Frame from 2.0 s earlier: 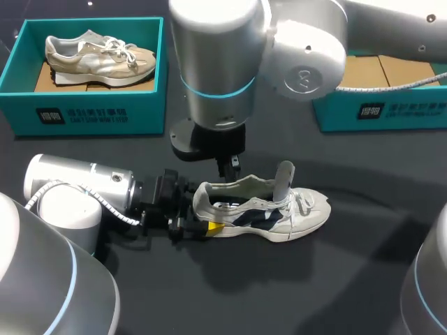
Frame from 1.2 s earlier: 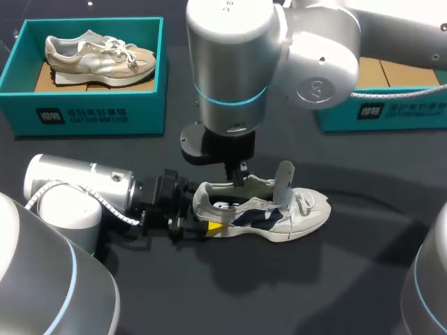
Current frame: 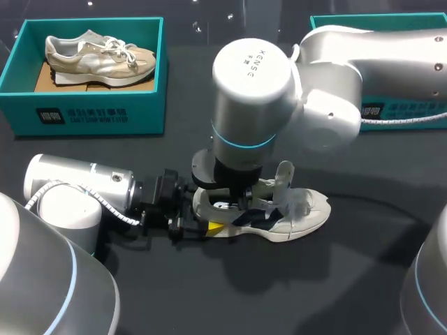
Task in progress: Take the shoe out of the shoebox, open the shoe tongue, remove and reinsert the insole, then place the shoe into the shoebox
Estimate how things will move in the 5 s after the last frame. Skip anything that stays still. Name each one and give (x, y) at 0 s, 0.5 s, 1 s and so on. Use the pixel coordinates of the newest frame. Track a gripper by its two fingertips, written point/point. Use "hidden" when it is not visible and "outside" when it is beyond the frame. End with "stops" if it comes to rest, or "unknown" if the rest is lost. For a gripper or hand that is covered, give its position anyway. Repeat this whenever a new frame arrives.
robot's right gripper: (234, 198)/(234, 198) (239, 202)/(239, 202) (251, 208)/(251, 203) (258, 207)/(257, 198) (256, 212)/(256, 203) (254, 212)/(254, 212) (252, 213)/(252, 212) (257, 211)/(257, 210) (263, 207)/(263, 206) (264, 202)/(264, 201) (261, 197)/(260, 196)

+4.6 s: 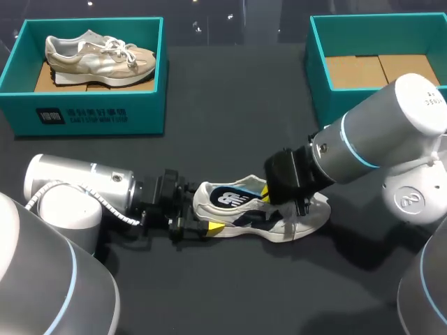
black insole with white logo: (264, 207) (257, 205) (250, 202) (242, 202) (240, 201) (240, 200) (240, 200) (240, 200) (239, 199) (236, 198) (228, 193)
robot's right gripper: (264, 201)/(264, 200) (259, 196)/(258, 195) (245, 193)/(244, 192) (237, 196)/(237, 195) (232, 198)/(231, 195) (240, 202)/(233, 186) (234, 198)/(227, 186) (230, 200)/(225, 190) (225, 202)/(221, 194) (218, 199)/(217, 198) (205, 191)/(204, 189)

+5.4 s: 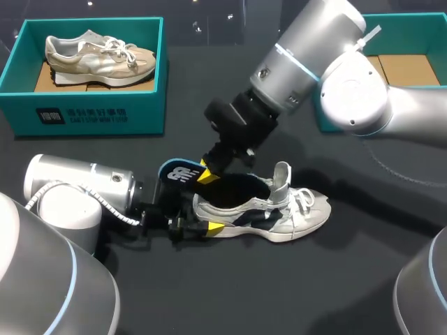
black insole with white logo: (224, 189) (233, 178) (242, 168) (251, 157) (264, 169) (268, 180) (267, 183) (272, 179) stops
robot's left gripper: (224, 199)/(223, 227) (224, 199)/(223, 227) (224, 199)/(223, 227) (224, 199)/(223, 227) (224, 199)/(223, 227) (224, 199)/(223, 227) (224, 199)/(223, 227) (224, 199)/(223, 227) (224, 197)/(223, 228) (215, 197)/(211, 230) (206, 193)/(198, 225)
robot's right gripper: (200, 184)/(199, 182) (201, 149)/(200, 147) (210, 143)/(209, 141) (237, 147)/(236, 145) (252, 157)/(251, 155) (259, 171)/(259, 169) (259, 171)/(258, 169) (264, 165)/(264, 163) stops

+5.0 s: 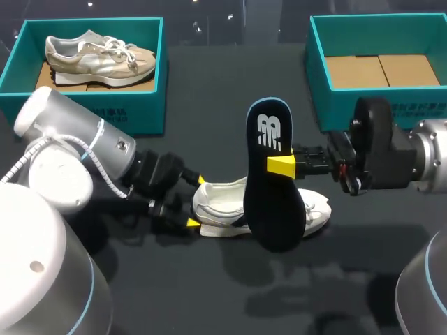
robot's left gripper: (206, 193)/(198, 225) (205, 185)/(198, 218) (198, 183)/(187, 214) (200, 181)/(193, 215) (204, 179)/(197, 213) (208, 180)/(201, 213) (220, 165)/(212, 198) (240, 159)/(234, 191) (249, 170)/(246, 195) (249, 183)/(248, 198) (249, 193)/(249, 194)

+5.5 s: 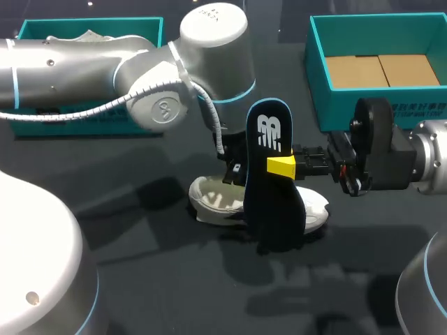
white and navy sneaker: (258, 204) (244, 203) (229, 202) (224, 212) (226, 225) (231, 229) stops
robot's left gripper: (247, 188)/(246, 189) (236, 172)/(235, 173) (236, 178)/(234, 178) (233, 189)/(231, 189) (235, 203)/(233, 203) (242, 209)/(240, 209) (255, 207)/(245, 208) (281, 174)/(243, 183) (293, 129)/(259, 154) (287, 103)/(264, 138) (269, 92)/(259, 127)

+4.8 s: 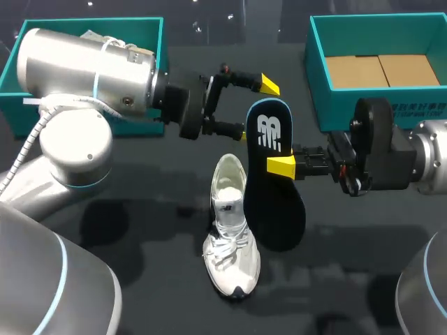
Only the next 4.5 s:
black insole with white logo: (273, 177) (275, 175) (309, 156) (325, 132) (332, 115) (321, 111) (304, 112) (288, 112) (276, 110) (274, 113)
robot's left gripper: (278, 95)/(262, 132) (263, 93)/(258, 128) (254, 86)/(251, 120) (252, 85)/(247, 118) (253, 84)/(247, 118) (252, 90)/(247, 123) (251, 90)/(247, 124) (258, 97)/(253, 127) (269, 99)/(264, 121) (270, 103)/(266, 119)
robot's right gripper: (266, 165)/(265, 163) (267, 163)/(267, 161) (307, 135)/(306, 134) (329, 97)/(328, 98) (326, 90)/(325, 91) (310, 78)/(309, 80) (295, 82)/(295, 84) (280, 80)/(280, 82) (268, 80)/(268, 82) (266, 84)/(266, 86)

